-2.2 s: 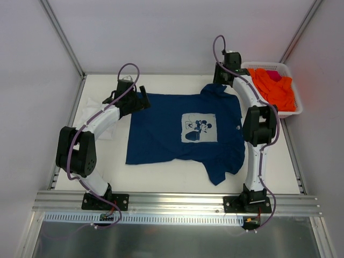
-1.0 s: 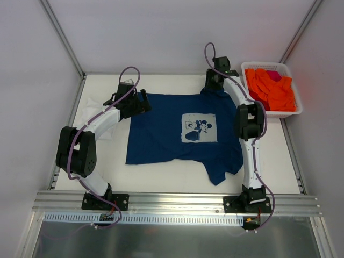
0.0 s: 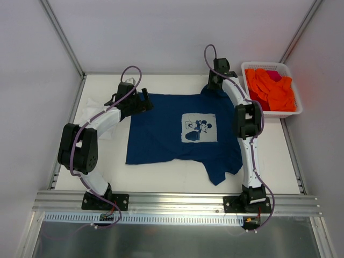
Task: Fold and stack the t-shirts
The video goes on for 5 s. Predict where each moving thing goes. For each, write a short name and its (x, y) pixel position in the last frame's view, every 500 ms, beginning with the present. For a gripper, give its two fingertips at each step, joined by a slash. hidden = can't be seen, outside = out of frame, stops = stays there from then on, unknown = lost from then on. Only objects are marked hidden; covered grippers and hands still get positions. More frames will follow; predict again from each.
navy blue Mickey Mouse t-shirt: (187, 131) (187, 131) (187, 130) (187, 130) (187, 130) (187, 129) (185, 128) (182, 128) stops
robot's left gripper: (137, 111)/(153, 106) (137, 111)/(153, 106) (137, 111)/(153, 106) (140, 113)/(154, 108) (178, 140)/(178, 140) (173, 155)/(173, 155) (159, 148)/(159, 148) (147, 142)/(148, 142) (163, 140)/(166, 140) (179, 160)/(191, 162) (184, 159)/(196, 161)
robot's right gripper: (210, 88)/(215, 89) (212, 85)/(213, 85) (211, 72)/(211, 72) (216, 79)/(225, 80) (224, 142)/(224, 142) (229, 162)/(229, 162) (228, 169)/(228, 169) (230, 170)/(230, 170) (223, 169)/(227, 169) (209, 178)/(219, 178) (207, 176)/(216, 176)

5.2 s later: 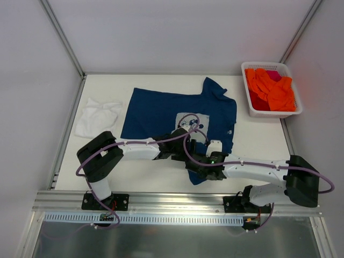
navy blue Mickey Mouse t-shirt: (182, 125) (182, 126) (182, 128) (180, 133) (180, 135) (180, 135) stops
robot's left gripper: (185, 159)/(196, 160) (184, 159)/(195, 160) (181, 159)/(192, 161) (180, 159)/(192, 161) (181, 159)/(192, 161) (181, 159)/(192, 161) (178, 160)/(189, 161) (166, 156)/(178, 157) (157, 151)/(171, 152) (141, 99)/(158, 95) (140, 93)/(156, 91)
robot's right gripper: (206, 173)/(215, 173) (197, 177)/(204, 177) (195, 182)/(195, 182) (185, 186)/(201, 185) (205, 191)/(216, 191) (209, 186)/(214, 187) (213, 183)/(213, 183) (220, 173)/(220, 173) (211, 160)/(214, 160) (221, 122)/(235, 126) (219, 102)/(231, 105)

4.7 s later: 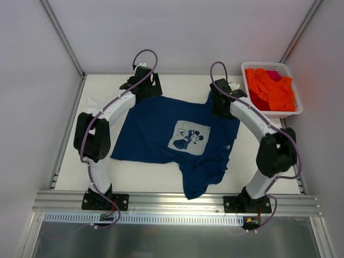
navy blue Mickey Mouse t-shirt: (180, 138) (180, 138) (180, 138) (180, 138) (180, 138) (180, 138) (180, 137) (179, 132) (193, 84) (206, 96) (204, 109)
robot's left gripper: (142, 95)/(159, 92) (137, 94)/(153, 92) (132, 87)/(148, 86) (137, 85)/(152, 84) (135, 92)/(150, 90) (142, 92)/(152, 89) (145, 92)/(145, 92) (137, 92)/(138, 92) (121, 43)/(122, 43) (105, 49)/(106, 49) (81, 63)/(82, 63)
robot's right gripper: (218, 116)/(232, 119) (221, 99)/(232, 103) (218, 103)/(229, 106) (217, 104)/(227, 107) (216, 105)/(226, 108) (216, 107)/(225, 110) (220, 108)/(220, 108) (224, 102)/(224, 102) (263, 58)/(263, 58) (305, 63)/(305, 64) (320, 79)/(321, 79)

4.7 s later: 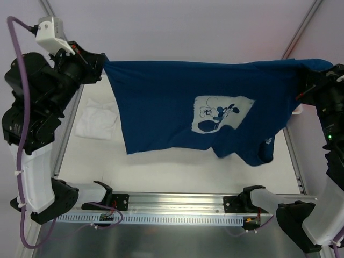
navy blue Mickey Mouse t-shirt: (209, 104) (202, 111) (196, 115) (197, 121) (197, 121) (197, 121) (190, 127) (185, 131) stops
robot's left gripper: (101, 54)/(102, 54) (97, 57)/(98, 56) (129, 73)/(135, 71) (122, 84)/(139, 80) (163, 121)/(164, 121) (159, 143)/(159, 143) (149, 152)/(150, 152) (130, 149)/(149, 149) (125, 117)/(142, 113) (128, 119)/(145, 115) (123, 117)/(140, 114)
robot's right gripper: (305, 70)/(305, 70) (306, 73)/(306, 74) (236, 63)/(241, 64) (226, 89)/(243, 92) (228, 112)/(228, 112) (217, 154)/(217, 154) (216, 163)/(216, 163) (206, 143)/(220, 144) (210, 100)/(228, 102) (224, 108)/(237, 110) (219, 92)/(233, 96)

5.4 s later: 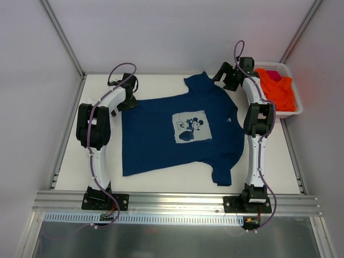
navy blue Mickey Mouse t-shirt: (184, 131) (184, 131) (184, 130) (184, 130) (184, 130) (184, 130) (184, 130) (184, 130) (184, 134) (184, 138) (184, 141)
robot's left gripper: (115, 116)/(130, 109) (121, 112)/(136, 106) (122, 106)/(136, 100) (122, 101)/(136, 95) (125, 100)/(133, 96) (129, 99)/(130, 99) (129, 99)/(129, 99) (126, 95)/(126, 95) (127, 108)/(127, 108) (134, 118)/(134, 118) (130, 124)/(132, 124)
robot's right gripper: (212, 81)/(223, 88) (210, 78)/(220, 85) (206, 79)/(217, 86) (202, 81)/(213, 86) (203, 87)/(210, 89) (207, 91)/(207, 91) (214, 88)/(214, 88) (219, 81)/(219, 81) (226, 92)/(226, 92) (231, 116)/(231, 116) (231, 127)/(231, 127)

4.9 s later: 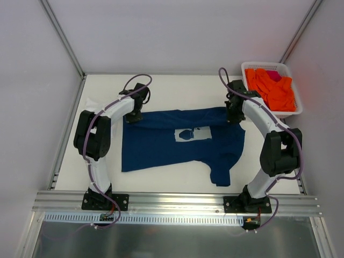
robot's left gripper: (131, 123)/(132, 123) (119, 125)/(137, 123) (130, 110)/(132, 110) (134, 118)/(134, 118) (133, 124)/(133, 124) (131, 125)/(131, 125) (131, 125)/(131, 125) (131, 125)/(131, 125) (132, 120)/(132, 120) (134, 115)/(134, 115) (135, 106)/(136, 106)
robot's right gripper: (232, 124)/(232, 124) (222, 133)/(238, 132) (230, 104)/(230, 104) (229, 118)/(229, 118) (232, 109)/(232, 109) (238, 110)/(238, 110) (241, 102)/(242, 102) (232, 109)/(232, 109) (228, 111)/(228, 111) (228, 111)/(228, 111) (231, 109)/(231, 109)

